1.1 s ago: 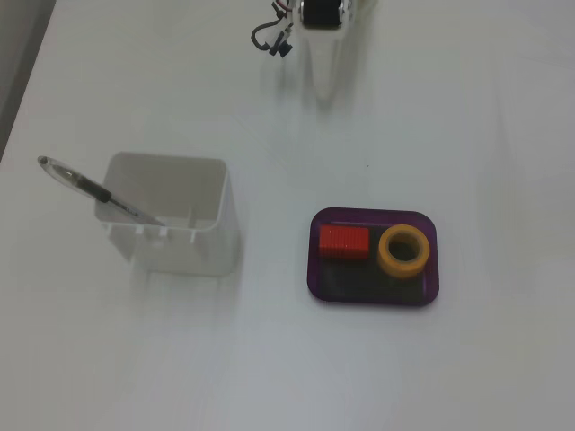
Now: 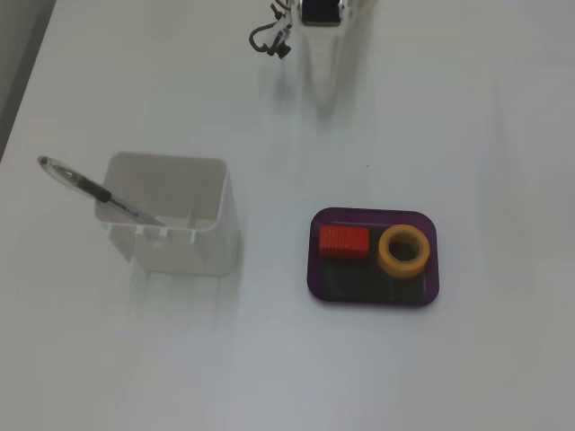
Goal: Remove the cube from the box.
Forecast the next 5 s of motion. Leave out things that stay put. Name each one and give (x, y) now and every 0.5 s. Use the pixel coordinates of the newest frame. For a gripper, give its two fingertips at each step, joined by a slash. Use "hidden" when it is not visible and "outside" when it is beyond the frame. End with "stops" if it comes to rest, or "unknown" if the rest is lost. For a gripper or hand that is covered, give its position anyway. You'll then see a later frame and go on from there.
red block: (344, 242) (344, 242) (344, 242) (344, 242) (347, 240) (355, 209) (352, 138) (344, 144) (344, 155) stops
gripper: (321, 94)/(321, 94) (319, 76)/(318, 76) (360, 157)/(360, 173) (361, 225)/(362, 245) (348, 234)/(348, 249) (356, 223)/(357, 230) (349, 135)/(350, 141) (340, 150)/(341, 155) (341, 156)/(341, 161) (344, 144)/(344, 159) (347, 95)/(346, 102)

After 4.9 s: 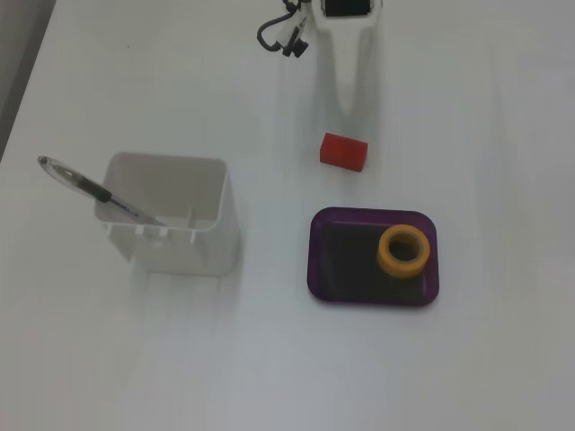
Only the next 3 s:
gripper: (348, 105)/(347, 113) (343, 100)/(342, 104) (342, 101)/(338, 108) (341, 99)/(341, 100) stops

